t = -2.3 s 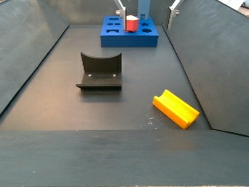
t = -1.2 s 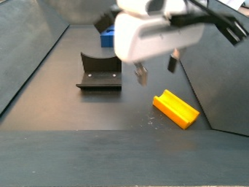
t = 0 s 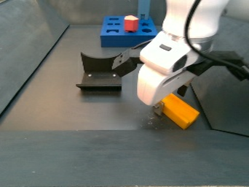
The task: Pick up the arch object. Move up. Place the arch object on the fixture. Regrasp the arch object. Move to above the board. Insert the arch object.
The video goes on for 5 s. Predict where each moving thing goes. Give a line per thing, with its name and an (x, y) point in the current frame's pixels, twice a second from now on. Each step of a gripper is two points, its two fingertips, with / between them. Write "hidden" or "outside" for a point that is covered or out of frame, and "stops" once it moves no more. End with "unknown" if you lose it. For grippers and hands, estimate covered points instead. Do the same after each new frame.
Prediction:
yellow arch block: (176, 109) (178, 108) (179, 108) (179, 108) (182, 103) (184, 95) (186, 86) (189, 77) (195, 64) (197, 48) (177, 36)
gripper: (160, 111)/(179, 96) (162, 109)/(174, 100) (163, 107)/(172, 101) (165, 108)/(174, 102) (165, 102)/(175, 96) (168, 94)/(177, 87) (169, 86)/(178, 80) (171, 77)/(181, 71) (175, 65)/(186, 59) (180, 50)/(191, 44) (157, 35)/(172, 32)

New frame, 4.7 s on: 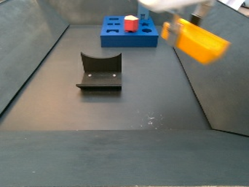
yellow arch block: (195, 40) (165, 33) (140, 29) (121, 25) (109, 22) (100, 21) (99, 25) (99, 44) (100, 62) (100, 66) (100, 66)
gripper: (175, 43)/(187, 38) (149, 32)/(164, 30) (129, 27)/(145, 27) (114, 24)/(129, 25) (102, 18)/(118, 20) (93, 17)/(108, 18) (93, 20)/(108, 20) (94, 43)/(107, 43) (94, 61)/(106, 61) (86, 61)/(113, 60) (82, 45)/(112, 44)

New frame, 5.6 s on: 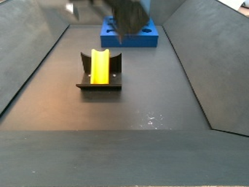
gripper: (79, 18)/(111, 16) (81, 5)/(114, 3) (81, 8)/(114, 4) (81, 8)/(114, 5) (82, 7)/(116, 5) (81, 6)/(116, 4) (81, 5)/(116, 2) (85, 25)/(118, 22) (88, 48)/(118, 45) (89, 62)/(117, 60) (93, 59)/(106, 57)

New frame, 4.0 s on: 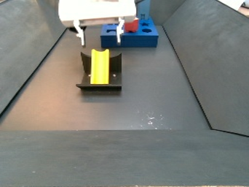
yellow arch block: (100, 67) (100, 66) (99, 62) (91, 44) (82, 20) (74, 1) hidden hidden hidden hidden hidden
gripper: (88, 48)/(118, 45) (89, 62)/(117, 60) (93, 59)/(106, 57) (84, 40)/(99, 38) (75, 16)/(92, 13) outside outside outside outside outside outside

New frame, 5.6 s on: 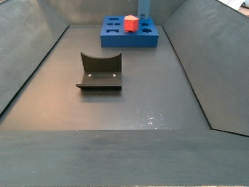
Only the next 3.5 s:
yellow arch block: hidden hidden (112, 5) (113, 12) (113, 17) (112, 18) (113, 19) (113, 20)
gripper: outside outside (106, 1)/(116, 1) (108, 9)/(117, 9) (107, 14)/(116, 13) (107, 14)/(116, 14) (107, 14)/(116, 14) (108, 20)/(118, 20)

